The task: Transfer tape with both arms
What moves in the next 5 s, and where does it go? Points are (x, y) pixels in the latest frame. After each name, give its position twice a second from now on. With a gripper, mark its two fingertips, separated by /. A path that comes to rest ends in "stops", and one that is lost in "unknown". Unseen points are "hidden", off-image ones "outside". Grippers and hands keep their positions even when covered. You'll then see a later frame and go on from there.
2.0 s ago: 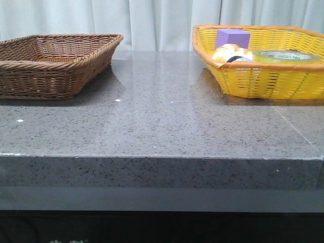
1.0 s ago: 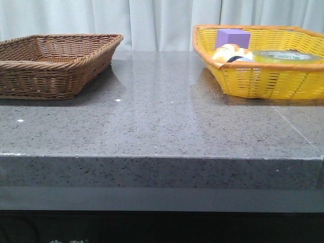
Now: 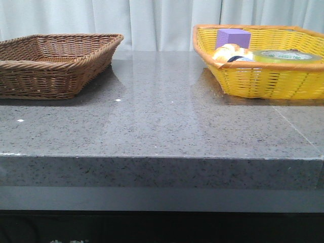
yellow tape roll: (287, 69) (287, 69) (287, 69) (287, 69) (287, 69) (287, 69) (284, 69) (281, 67) (284, 20) (185, 30) (162, 70)
robot's right gripper: outside outside outside outside (298, 20)/outside (287, 49)/(320, 55) (296, 55)/(310, 58) (298, 52)/(310, 54) outside/(317, 2) (203, 8)/(215, 10) (164, 73)/(176, 73)

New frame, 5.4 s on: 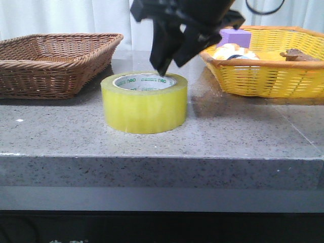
yellow tape roll: (144, 102) (144, 102) (144, 102) (144, 102) (144, 102) (144, 102) (144, 102) (148, 102) (155, 104) (148, 89) (113, 34)
robot's left gripper: outside outside outside outside outside (50, 56)/(90, 46) (95, 85)/(132, 75) (105, 94)/(137, 86) (116, 89)/(128, 86) (116, 82)/(126, 79) (113, 21)/(123, 18)
robot's right gripper: (159, 61)/(179, 61) (183, 1)/(188, 2) outside outside outside stops

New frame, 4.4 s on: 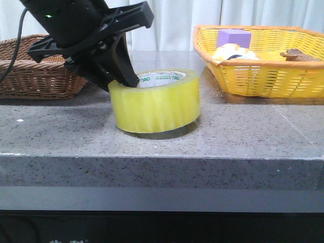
yellow tape roll: (155, 101) (120, 46) (81, 3) (34, 28) (38, 61) (38, 65) stops
robot's left gripper: (117, 87)/(127, 84) (117, 38)/(127, 35) outside outside/(9, 18) (4, 46)/(18, 45) outside/(1, 12) outside outside stops

